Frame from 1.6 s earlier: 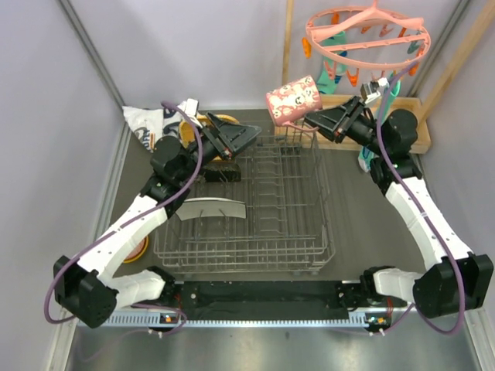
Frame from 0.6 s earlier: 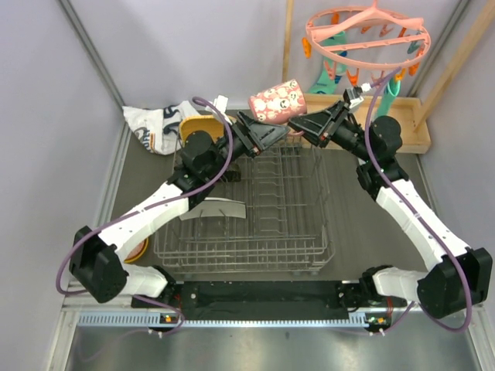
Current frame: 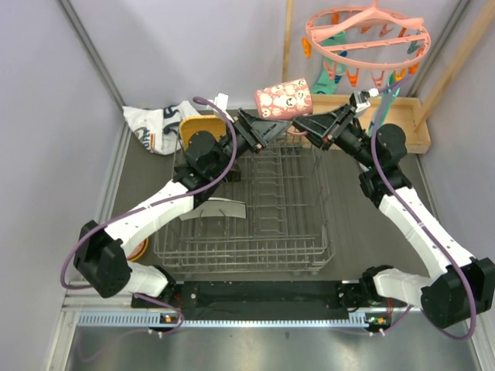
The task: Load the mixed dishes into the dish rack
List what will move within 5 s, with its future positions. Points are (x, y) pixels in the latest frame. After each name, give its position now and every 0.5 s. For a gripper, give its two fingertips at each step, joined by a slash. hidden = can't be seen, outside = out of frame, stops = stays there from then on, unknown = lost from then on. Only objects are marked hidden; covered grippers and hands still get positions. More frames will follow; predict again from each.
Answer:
pink patterned mug: (284, 101) (285, 98) (287, 97) (289, 97) (290, 99) (289, 101) (285, 103) (281, 105) (276, 110) (267, 119) (261, 124)
robot's left gripper: (284, 126)/(289, 121) (286, 120)/(290, 116) (288, 116)/(291, 114) (289, 117)/(291, 115) (289, 118)/(291, 117) (289, 120)/(291, 118) (287, 122)/(289, 120) (277, 123)/(280, 122) (272, 125)/(276, 124) (264, 135)/(268, 135) (256, 139)/(261, 139)
robot's right gripper: (294, 118)/(293, 121) (291, 117)/(290, 120) (290, 117)/(290, 120) (291, 119)/(291, 122) (288, 121)/(288, 129) (287, 125)/(288, 135) (288, 129)/(290, 140) (351, 116)/(353, 128) (352, 120)/(354, 132) (350, 128)/(353, 141) (350, 131)/(353, 144)

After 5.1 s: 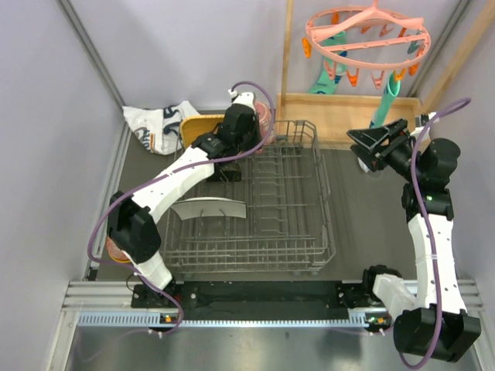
pink patterned mug: (261, 124) (257, 132) (255, 139) (259, 141) (269, 147) (272, 151) (272, 155) (272, 159) stops
robot's left gripper: (255, 138)/(260, 138) (253, 146)/(258, 146) (250, 153)/(254, 152) (254, 150)/(259, 149) (264, 159)/(269, 158) (265, 162)/(270, 161) (267, 165)/(271, 164) (265, 169)/(270, 168) (267, 172)/(272, 170) (264, 172)/(277, 168) (266, 172)/(279, 168)

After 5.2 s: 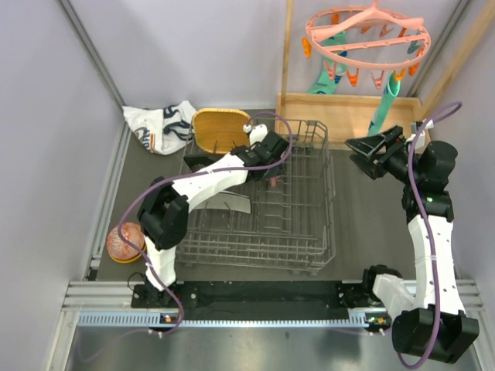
small clear glass: hidden hidden hidden (377, 166) (377, 166) (377, 166) (377, 166) (377, 166) (374, 171) (368, 179) (375, 168)
teal sock: (379, 124) (379, 124) (379, 124) (379, 124) (379, 124) (377, 121) (371, 116) (367, 113) (371, 116) (379, 121) (379, 119)
robot's left gripper: (264, 174)/(277, 170) (269, 170)/(282, 166) (282, 169)/(295, 165) (280, 154)/(294, 151) (277, 155)/(291, 151) (269, 158)/(283, 154) (267, 161)/(281, 157) (265, 162)/(279, 158) (262, 162)/(276, 158) stops
robot's right gripper: (347, 141)/(351, 155) (347, 142)/(352, 156) (355, 136)/(364, 151) (375, 140)/(391, 158) (379, 151)/(400, 165) (372, 158)/(392, 171) (368, 161)/(387, 174) (374, 162)/(385, 169) (370, 167)/(380, 174) (366, 173)/(376, 181) (375, 169)/(386, 178)

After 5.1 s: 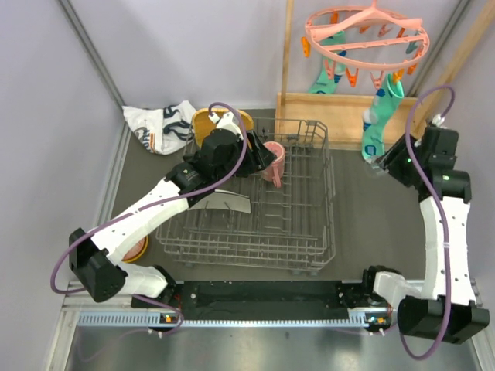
small clear glass: (376, 166) (332, 150) (286, 179) (271, 190) (266, 189) (263, 190) (261, 192) (260, 194) stops
robot's left gripper: (261, 160)/(275, 156) (242, 138)/(259, 133) (192, 114)/(210, 104) (193, 119)/(212, 109) (193, 120)/(211, 110) (192, 120)/(211, 110) (192, 122)/(211, 113) (191, 122)/(210, 113) (186, 123)/(206, 113) (166, 145)/(188, 129) (130, 170)/(148, 144)
robot's right gripper: (378, 162)/(390, 171) (340, 146)/(353, 149) (288, 179)/(300, 175) (272, 189)/(284, 183) (262, 187)/(273, 181) (258, 191)/(269, 185) (257, 194)/(268, 187) (255, 193)/(271, 185) (261, 178)/(279, 170) (289, 183)/(310, 177) (297, 206)/(317, 200)

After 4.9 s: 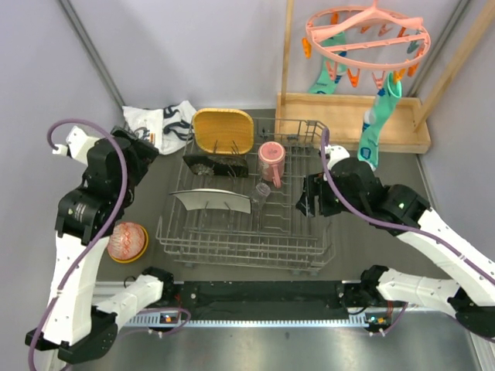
robot's left gripper: (132, 169)/(150, 143) (125, 182)/(140, 154) (124, 211)/(132, 185) (127, 223)/(134, 197) (125, 230)/(132, 206) (126, 238)/(132, 216) (127, 236)/(132, 217) (128, 233)/(133, 216) (130, 232)/(132, 221) (130, 230)/(132, 223) (132, 229)/(133, 225)
robot's right gripper: (297, 205)/(318, 200) (293, 209)/(313, 204) (294, 212)/(314, 206) (290, 214)/(310, 209) (287, 217)/(306, 212) stops

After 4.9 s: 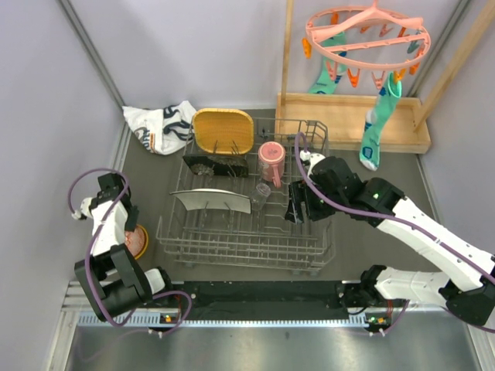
blue zigzag bowl with red interior: (126, 241) (126, 241) (128, 241) (123, 230) (113, 200) (129, 158) (147, 111) (187, 93) (231, 100) (253, 113) (263, 118)
robot's left gripper: (132, 229)/(133, 225) (131, 228)/(131, 226) (131, 225)/(131, 224) (125, 215)/(125, 214) (109, 181)/(110, 180) (125, 143)/(125, 142) (138, 97)/(138, 96) (179, 81)/(178, 81) (216, 92)/(216, 91) (236, 105)/(235, 105) (248, 112)/(247, 111)
robot's right gripper: (286, 217)/(305, 212) (286, 218)/(305, 212) (286, 219)/(305, 214) (286, 220)/(305, 215) (286, 220)/(305, 215) (291, 213)/(310, 209) (298, 192)/(320, 189) (308, 163)/(331, 162) (319, 155)/(341, 158) (310, 144)/(322, 147) (309, 120)/(302, 129)

